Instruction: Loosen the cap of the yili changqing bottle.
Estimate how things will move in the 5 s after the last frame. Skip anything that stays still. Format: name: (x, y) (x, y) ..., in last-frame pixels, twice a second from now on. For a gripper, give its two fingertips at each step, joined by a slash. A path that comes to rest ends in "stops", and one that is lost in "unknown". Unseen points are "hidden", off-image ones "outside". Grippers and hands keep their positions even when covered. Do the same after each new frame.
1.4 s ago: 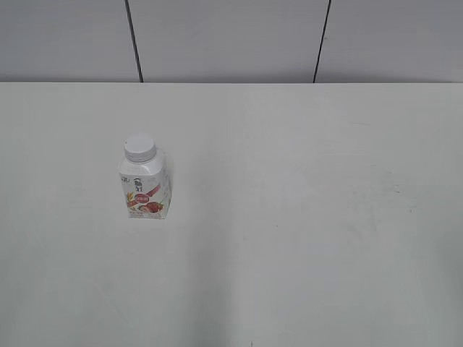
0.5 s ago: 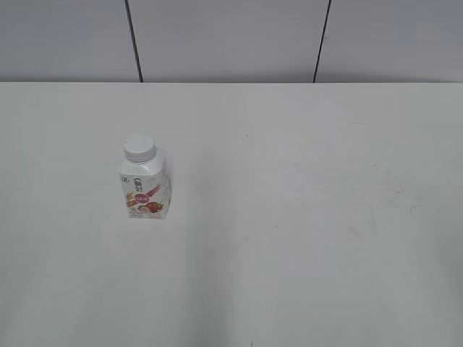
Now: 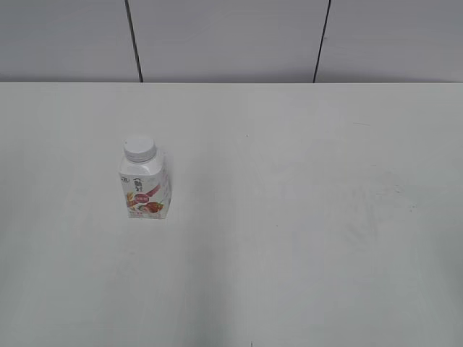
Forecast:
white yogurt bottle: (145, 181) (145, 181) (145, 181) (145, 181) (145, 181) (145, 181) (145, 181) (145, 180) (158, 180) (199, 180) (241, 181)
white bottle cap: (140, 147) (140, 147) (140, 147) (140, 147) (140, 147) (140, 147) (139, 147) (139, 146) (153, 146) (196, 146) (240, 147)
robot's left gripper: outside outside outside (14, 111)/(31, 115) (58, 153)/(69, 163) (87, 155)/(100, 185) (130, 169)/(132, 198) (160, 176)/(160, 202) (164, 180)/(163, 200) (229, 170)/(229, 191) (281, 172)/(284, 193)

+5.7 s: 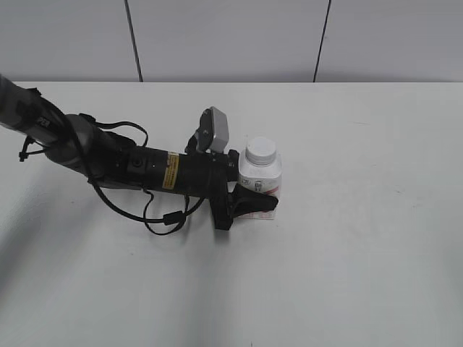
robot's right gripper: outside outside outside outside outside (424, 98)/(455, 112) (303, 93)/(337, 100) (253, 120)/(287, 126) (245, 130)/(277, 136) (240, 141)/(272, 145) (241, 147)/(273, 150)

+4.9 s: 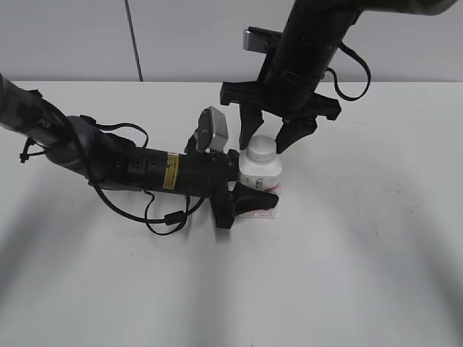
white bottle cap: (262, 148) (262, 148) (263, 148) (262, 148) (262, 149) (264, 150) (265, 149) (266, 148) (266, 146) (268, 140) (273, 130)
robot's right gripper: (240, 146)/(272, 149) (245, 150)/(272, 152) (246, 153)/(271, 150) (253, 159)/(264, 143) (263, 163)/(259, 142) (269, 166)/(258, 145) (272, 160)/(258, 140) (276, 160)/(258, 141) (279, 156)/(259, 138) (279, 149)/(260, 130) (280, 146)/(263, 126)

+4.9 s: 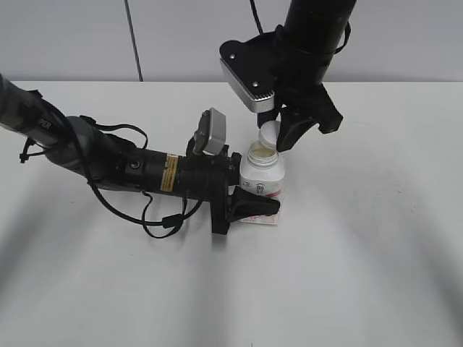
white bottle cap: (272, 134) (275, 118) (300, 114) (357, 118) (399, 151) (418, 181) (419, 189) stops
robot's left gripper: (280, 186)/(282, 206) (280, 186)/(282, 206) (280, 186)/(282, 206) (276, 187)/(279, 207) (276, 187)/(279, 207) (276, 184)/(280, 204) (276, 183)/(279, 202) (276, 183)/(279, 202) (275, 183)/(279, 202) (275, 179)/(280, 204) (282, 151)/(287, 178)
robot's right gripper: (280, 146)/(262, 127) (278, 132)/(268, 111) (301, 117)/(308, 101) (350, 107)/(367, 102) (380, 156)/(401, 157) (407, 185)/(430, 185) (405, 191)/(428, 191) (395, 183)/(426, 185) (393, 168)/(424, 170) stops

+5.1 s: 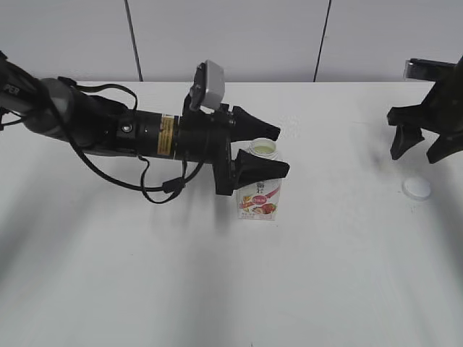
robot's left gripper: (285, 141)/(290, 169) (284, 86)/(294, 111) (157, 7)/(191, 26) (87, 72)/(127, 81) (26, 128)/(66, 129) outside/(30, 131) outside outside outside stops
robot's right gripper: (393, 159)/(425, 161) (404, 125)/(437, 128) (409, 116)/(443, 120) (413, 127)/(447, 131) (424, 118)/(460, 123) outside outside outside outside stops

